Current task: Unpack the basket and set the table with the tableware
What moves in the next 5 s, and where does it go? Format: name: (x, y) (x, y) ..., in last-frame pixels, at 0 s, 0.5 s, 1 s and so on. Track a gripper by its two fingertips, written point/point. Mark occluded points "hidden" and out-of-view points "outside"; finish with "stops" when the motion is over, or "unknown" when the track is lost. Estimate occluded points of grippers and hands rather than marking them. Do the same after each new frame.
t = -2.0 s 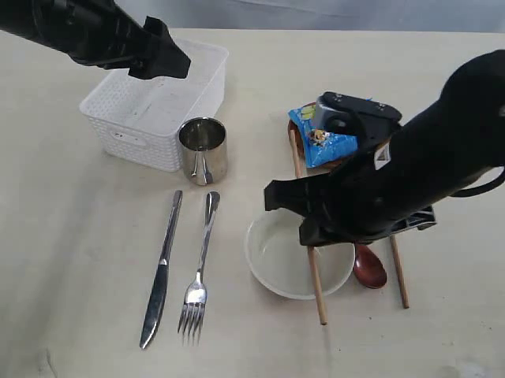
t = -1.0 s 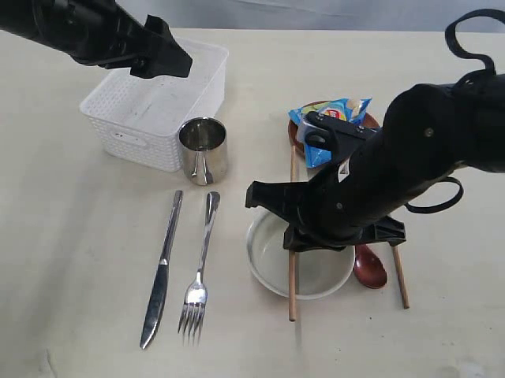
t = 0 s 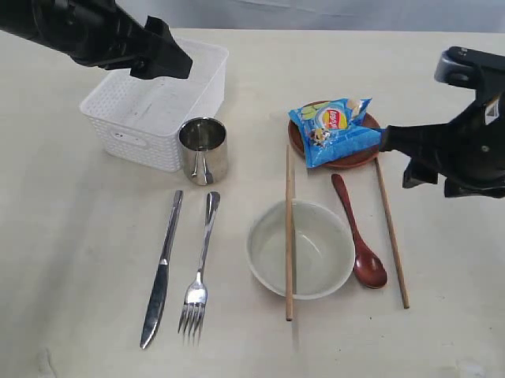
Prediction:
wooden chopstick: (391, 232) (391, 232) (392, 232) (394, 232) (397, 232) (398, 232) (401, 216) (394, 172) (318, 211) (309, 222) (310, 225)
robot's right gripper: (403, 181)/(444, 190) (390, 220)/(428, 225) (386, 226)/(423, 231) (387, 223)/(418, 227) (392, 224)/(412, 227) (393, 228)/(413, 230) (404, 240)/(408, 241) (406, 182)/(411, 183) (302, 227)/(306, 227) (307, 226)/(312, 227) (307, 233)/(311, 234)

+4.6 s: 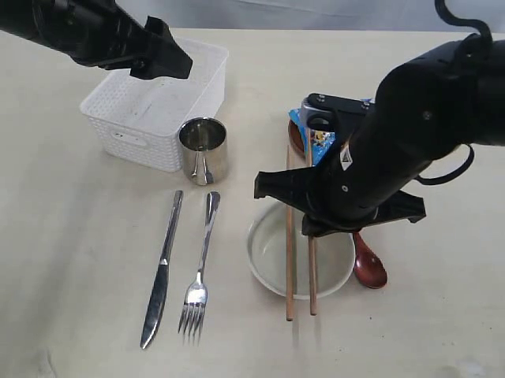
wooden chopstick: (311, 221) (310, 226) (309, 231) stops
robot's right gripper: (307, 229)/(311, 230) (309, 233)/(314, 234) (289, 226)/(329, 231) (283, 224)/(323, 229) (288, 232)/(312, 235) (290, 232)/(309, 235) (288, 214)/(308, 217) (309, 172)/(331, 174) (447, 31)/(473, 30) outside outside

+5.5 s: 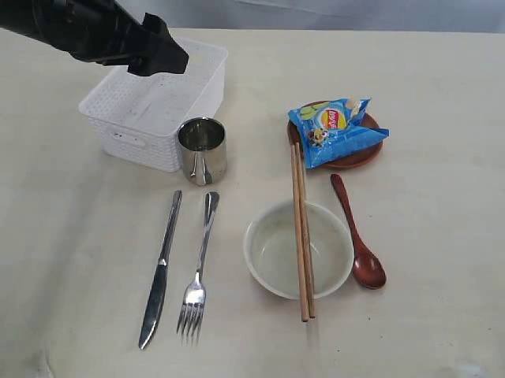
robot's left gripper: (137, 49)/(187, 65) (137, 49)/(187, 65) (137, 49)/(187, 65) (137, 49)/(187, 65) (129, 40)/(180, 61) outside outside outside stops

